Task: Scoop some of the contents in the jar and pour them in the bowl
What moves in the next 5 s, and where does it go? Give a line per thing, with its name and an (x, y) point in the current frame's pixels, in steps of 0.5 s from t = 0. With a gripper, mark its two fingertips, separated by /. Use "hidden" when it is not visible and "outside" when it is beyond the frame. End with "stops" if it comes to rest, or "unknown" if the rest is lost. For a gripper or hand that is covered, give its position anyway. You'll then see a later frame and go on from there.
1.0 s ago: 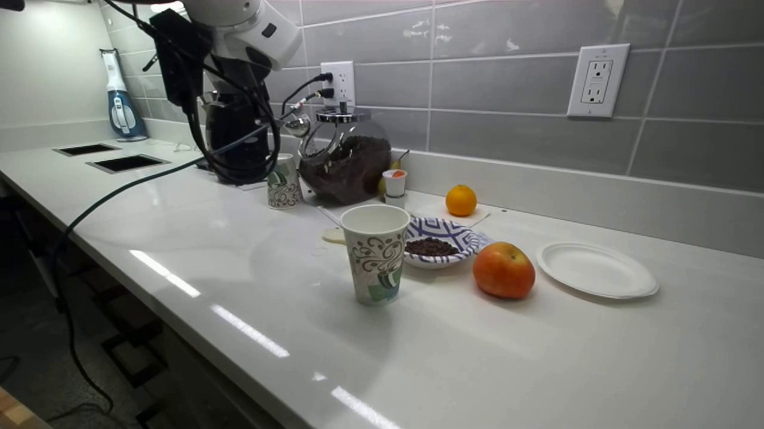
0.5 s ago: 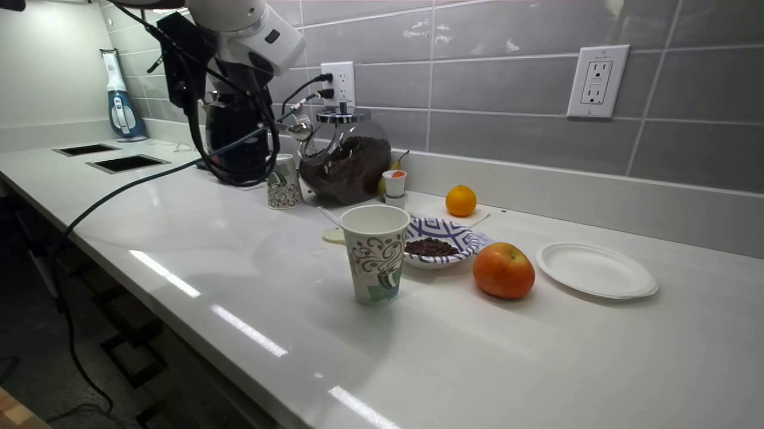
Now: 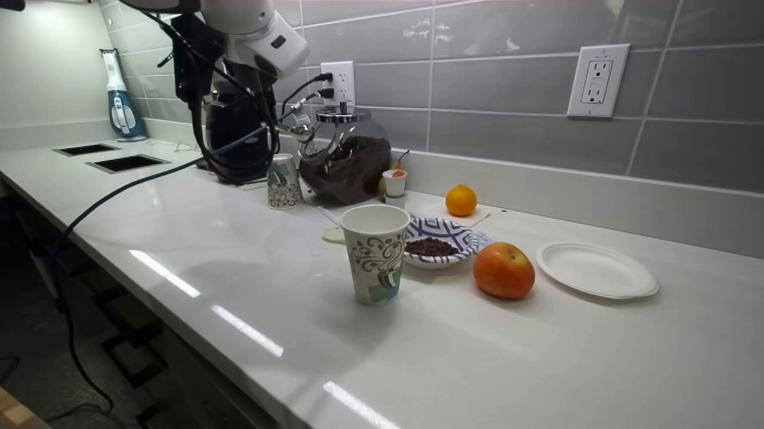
metal scoop: (296, 127) (307, 135) (313, 141) (318, 143) (323, 146) stops
metal jar lid: (343, 114) (343, 114) (343, 114) (343, 114) (343, 114) (349, 115) (361, 122) (392, 148) (408, 179) (417, 195) (417, 195)
white coffee pod with orange label: (395, 182) (395, 182) (395, 182) (395, 182) (395, 182) (395, 182) (395, 182) (396, 186) (398, 202) (400, 211) (400, 211)
gripper: (272, 124)/(271, 123) (286, 126)/(286, 125) (294, 129)/(294, 128) (300, 136)/(300, 135) (308, 140)/(308, 139) (316, 144)/(316, 143) (316, 145)/(316, 144) (315, 145)/(315, 144) (314, 146)/(314, 145) stops

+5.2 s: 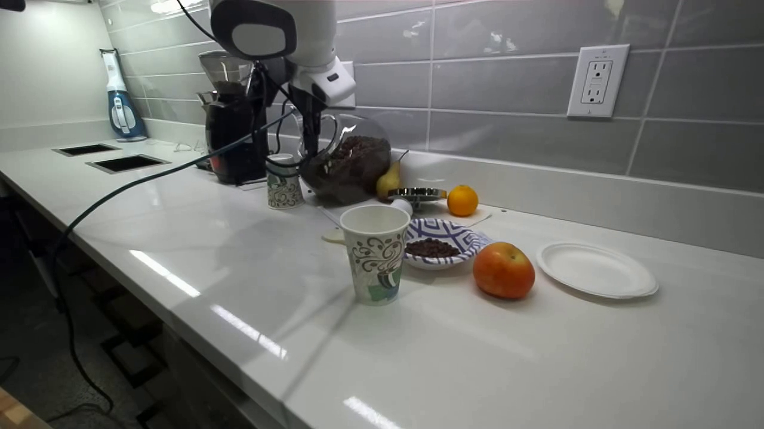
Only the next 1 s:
gripper: (313, 154)/(314, 136) (308, 149)/(304, 126) (304, 158)/(289, 137)

